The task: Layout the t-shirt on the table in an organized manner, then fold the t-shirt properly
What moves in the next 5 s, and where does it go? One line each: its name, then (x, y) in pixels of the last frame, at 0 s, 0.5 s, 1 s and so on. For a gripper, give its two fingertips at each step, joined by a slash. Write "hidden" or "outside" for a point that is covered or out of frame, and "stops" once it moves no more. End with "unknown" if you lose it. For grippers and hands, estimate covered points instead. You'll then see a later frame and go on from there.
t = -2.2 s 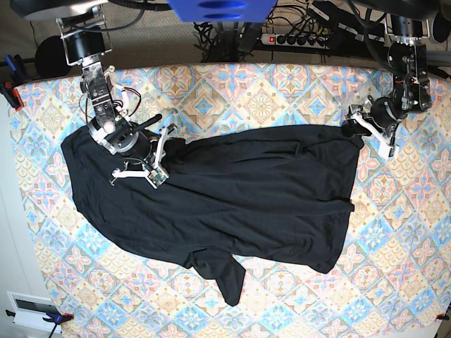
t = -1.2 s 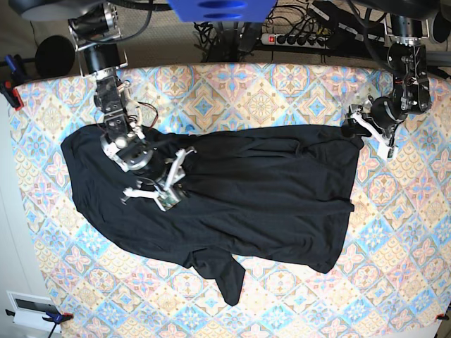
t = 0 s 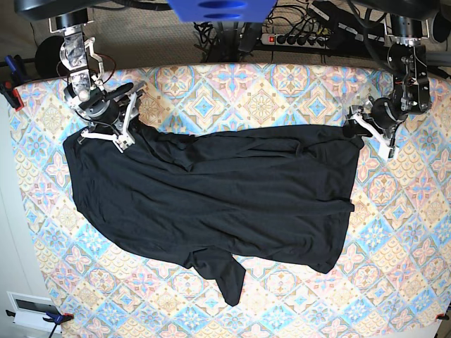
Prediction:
robot's left gripper: (360, 135)/(345, 135) (360, 139)/(345, 139) (360, 139)/(345, 138) (360, 138)/(345, 138) (360, 138)/(345, 137) (359, 138)/(344, 138) (359, 138)/(344, 138) (359, 138)/(344, 138) (359, 138)/(344, 138) (360, 139)/(344, 139) (348, 131)/(334, 132)
robot's right gripper: (130, 127)/(118, 136) (118, 134)/(117, 134) (107, 160)/(106, 160) (117, 180)/(114, 181) (114, 195)/(105, 201) (94, 164)/(83, 170) (95, 148)/(82, 153) (85, 161)/(84, 162) (88, 191)/(87, 192) (77, 195)/(68, 200) (86, 193)/(74, 196)

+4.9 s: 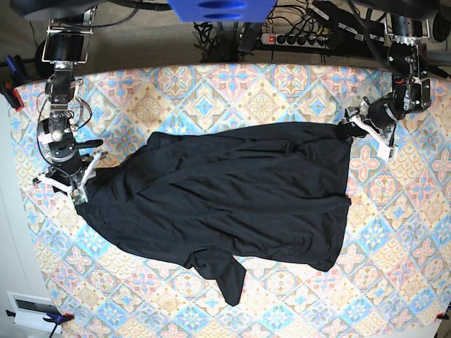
black long-sleeved t-shirt: (224, 196) (222, 196) (221, 198) (227, 196) (237, 193) (243, 192) (243, 192) (243, 192) (243, 192) (240, 187) (235, 180)
robot's left gripper: (351, 137)/(338, 138) (333, 135)/(320, 137) (315, 155)/(311, 156) (360, 159)/(358, 160) (379, 139)/(375, 141) (392, 130)/(380, 140) (391, 130)/(381, 139) (388, 131)/(378, 139) (388, 131)/(378, 139) (377, 134)/(375, 135) (372, 113)/(371, 113)
robot's right gripper: (84, 188)/(73, 192) (105, 178)/(93, 182) (120, 159)/(108, 163) (122, 151)/(111, 152) (156, 137)/(145, 141) (146, 168)/(135, 169) (112, 154)/(102, 150) (121, 156)/(109, 149) (124, 177)/(114, 169) (113, 157)/(112, 156) (87, 138)/(86, 137)

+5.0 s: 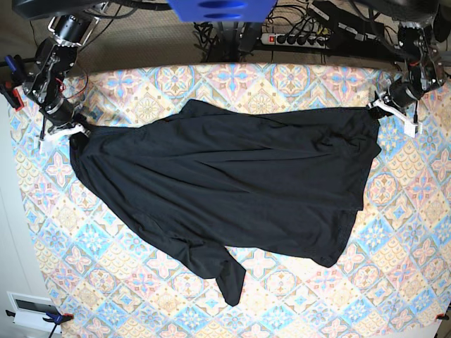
black long-sleeved t-shirt: (235, 180) (220, 161) (218, 161) (212, 167) (205, 173) (202, 177) (202, 177) (203, 176) (209, 170) (215, 155) (216, 150)
robot's left gripper: (372, 113)/(371, 113) (377, 92)/(377, 92) (376, 99)/(375, 99) (367, 181)/(366, 181) (335, 169)/(334, 170) (360, 153)/(345, 160) (341, 146)/(329, 150) (309, 156)/(308, 156) (352, 137)/(351, 137) (368, 104)/(367, 105) (362, 112)/(358, 113)
robot's right gripper: (87, 138)/(86, 137) (68, 123)/(67, 122) (63, 120)/(62, 120) (61, 120)/(60, 119) (61, 122)/(60, 121) (66, 129)/(65, 129) (68, 131)/(67, 130) (68, 131)/(67, 131) (72, 129)/(71, 129) (75, 111)/(74, 111) (78, 108)/(71, 106)

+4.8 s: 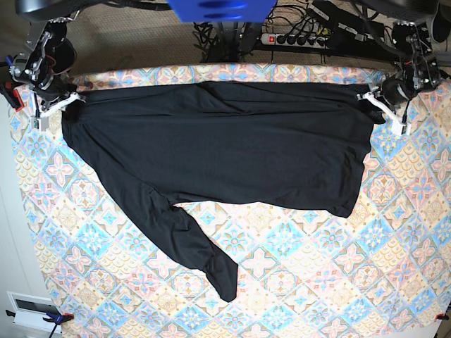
black long-sleeved t-shirt: (215, 150) (217, 150) (219, 150) (220, 150) (220, 150) (220, 150) (220, 150) (221, 149) (223, 147) stops
robot's left gripper: (363, 109)/(362, 109) (373, 109)/(362, 111) (388, 110)/(375, 112) (401, 113)/(383, 117) (390, 183)/(373, 190) (357, 200)/(341, 206) (335, 202)/(324, 203) (336, 197)/(335, 198) (363, 196)/(362, 196) (371, 191)/(369, 191) (371, 192)/(369, 192)
robot's right gripper: (76, 106)/(73, 105) (78, 109)/(71, 107) (67, 106)/(60, 104) (66, 110)/(59, 109) (70, 139)/(62, 137) (83, 142)/(75, 141) (85, 153)/(78, 152) (98, 169)/(90, 169) (124, 188)/(113, 190) (126, 192)/(112, 195) (137, 184)/(123, 189)

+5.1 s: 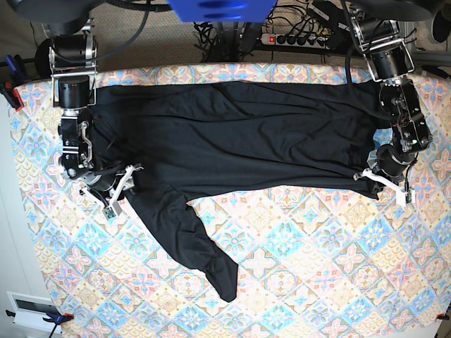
black long-sleeved t-shirt: (223, 144) (223, 144) (225, 139) (224, 134) (223, 130) stops
robot's left gripper: (370, 192)/(369, 192) (370, 193)/(369, 193) (380, 188)/(379, 188) (389, 143)/(388, 143) (376, 118)/(373, 118) (392, 148)/(382, 151) (363, 162)/(351, 164) stops
robot's right gripper: (137, 184)/(123, 189) (124, 187)/(123, 187) (111, 185)/(110, 185) (108, 144)/(108, 144) (108, 124)/(102, 128) (120, 168)/(113, 172) (148, 194)/(139, 200) (163, 190)/(148, 199) (162, 190)/(153, 195) (178, 186)/(176, 187) (191, 172)/(187, 175)

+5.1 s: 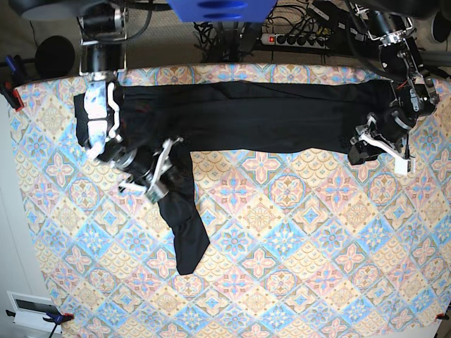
black long-sleeved t-shirt: (224, 130) (224, 130) (224, 130) (225, 130) (227, 128) (230, 124) stops
robot's left gripper: (361, 161)/(349, 163) (360, 157)/(349, 160) (355, 161)/(344, 163) (354, 167)/(343, 170) (355, 168)/(344, 170) (355, 168)/(343, 170) (322, 184)/(310, 184) (234, 197)/(220, 194) (203, 192)/(186, 185) (190, 188)/(190, 188) (239, 210)/(239, 209)
robot's right gripper: (178, 177)/(171, 183) (161, 205)/(151, 210) (168, 184)/(154, 191) (173, 184)/(171, 185) (182, 188)/(181, 188) (202, 141)/(201, 141) (220, 94)/(219, 97) (183, 128)/(176, 137) stops

